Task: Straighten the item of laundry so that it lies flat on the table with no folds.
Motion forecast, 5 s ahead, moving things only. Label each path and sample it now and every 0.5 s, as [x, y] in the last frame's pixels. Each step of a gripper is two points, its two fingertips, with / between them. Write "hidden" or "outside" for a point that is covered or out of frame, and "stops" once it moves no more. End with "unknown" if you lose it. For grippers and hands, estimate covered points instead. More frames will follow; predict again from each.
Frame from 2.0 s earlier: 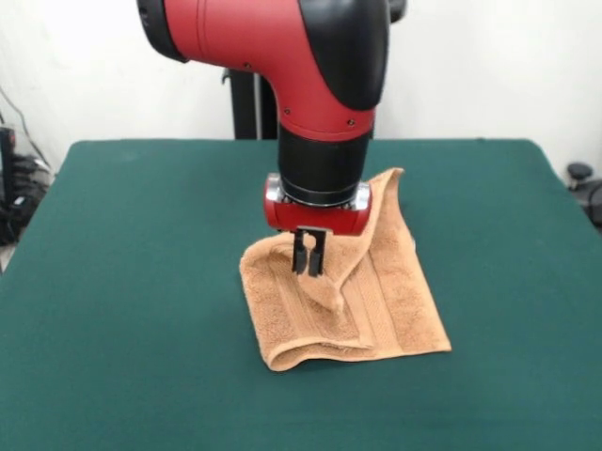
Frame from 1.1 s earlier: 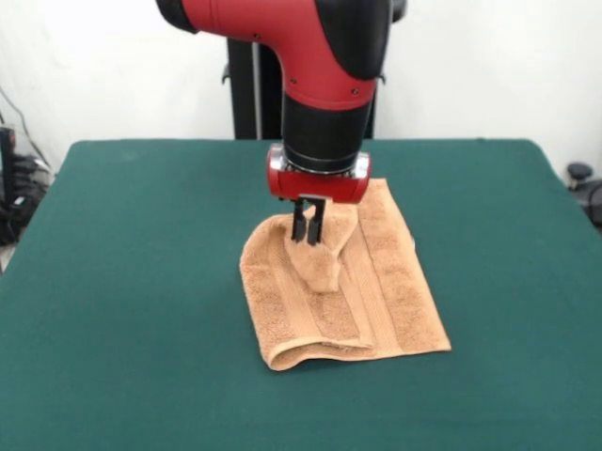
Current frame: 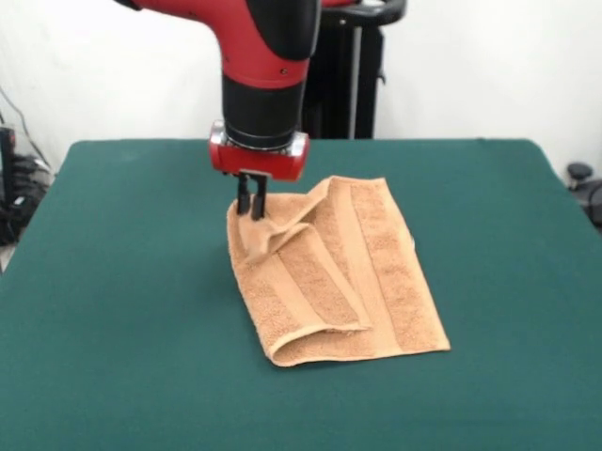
orange towel: [333, 272] [328, 269] [326, 265] [316, 258] [306, 252] stops
gripper: [256, 216]/[256, 216] [236, 206]/[236, 206] [236, 200]/[236, 200] [229, 189]/[229, 189] [218, 184]/[218, 184] [221, 185]/[190, 179] [208, 182]/[178, 176] [200, 180]/[168, 173] [159, 158]/[127, 150] [141, 141]/[109, 132] [166, 156]/[131, 149]

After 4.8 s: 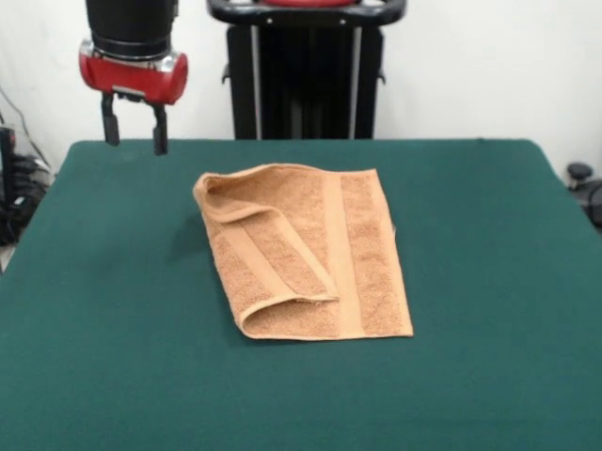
gripper: [157, 150]/[123, 142] [175, 162]/[139, 156] [185, 165]/[148, 159] [213, 171]/[174, 166] [244, 178]/[204, 173] [275, 195]/[233, 191] [288, 215]/[248, 212] [280, 219]/[241, 216] [272, 222]/[234, 219] [272, 221]/[234, 218] [279, 217]/[242, 214]

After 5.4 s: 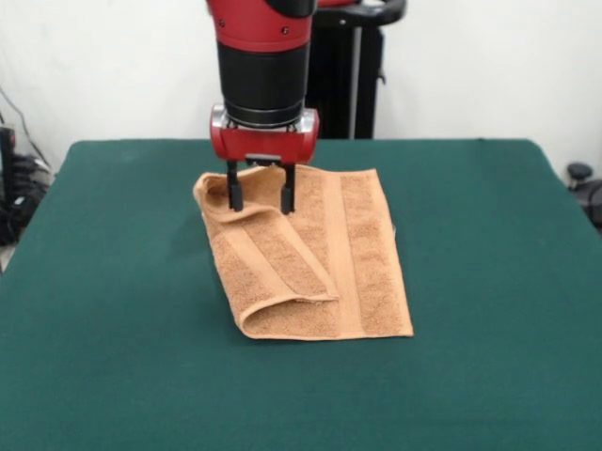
gripper: [284, 210]/[247, 207] [286, 202]/[250, 199] [290, 197]/[254, 195] [290, 192]/[254, 190] [288, 196]/[254, 194] [280, 197]/[247, 195] [269, 195]/[236, 192] [258, 192]/[225, 188] [254, 190]/[221, 186] [247, 186]/[214, 181] [245, 184]/[213, 179]

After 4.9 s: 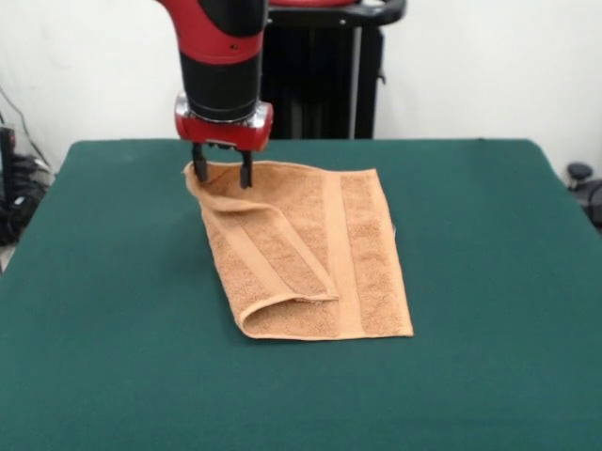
gripper: [243, 184]/[211, 179] [254, 182]/[223, 177] [258, 165]/[229, 160] [248, 155]/[218, 149] [240, 149]/[210, 143] [232, 134]/[201, 126] [229, 137]/[199, 129] [220, 143]/[189, 134] [209, 148]/[177, 139] stops

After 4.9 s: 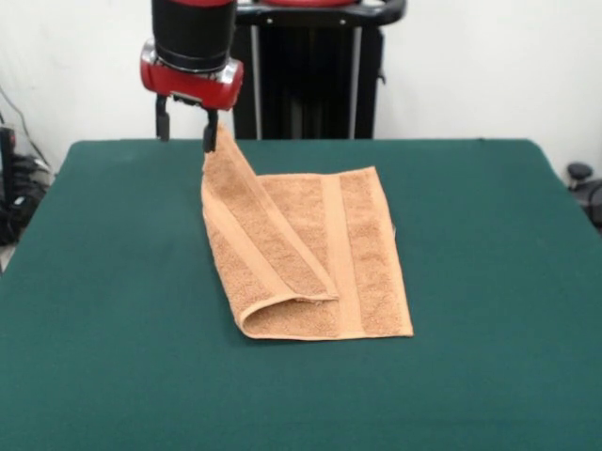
gripper: [206, 148]/[173, 139] [208, 152]/[175, 143] [217, 155]/[184, 148] [227, 157]/[194, 150] [250, 164]/[216, 159] [264, 164]/[231, 162] [275, 156]/[241, 157] [277, 148]/[242, 151] [260, 130]/[224, 133] [265, 123]/[229, 129] [270, 122]/[234, 130]

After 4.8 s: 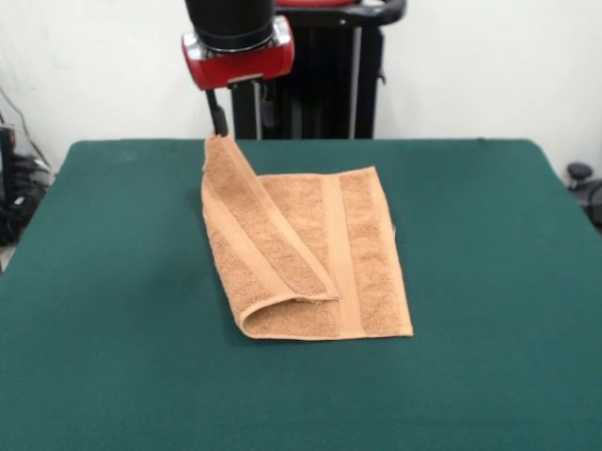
gripper: [270, 122]/[234, 130] [262, 123]/[227, 133] [256, 126]/[221, 137] [255, 127]/[220, 137] [243, 125]/[209, 135] [218, 119]/[185, 128] [218, 112]/[186, 121] [228, 108]/[197, 118] [237, 108]/[207, 118] stops

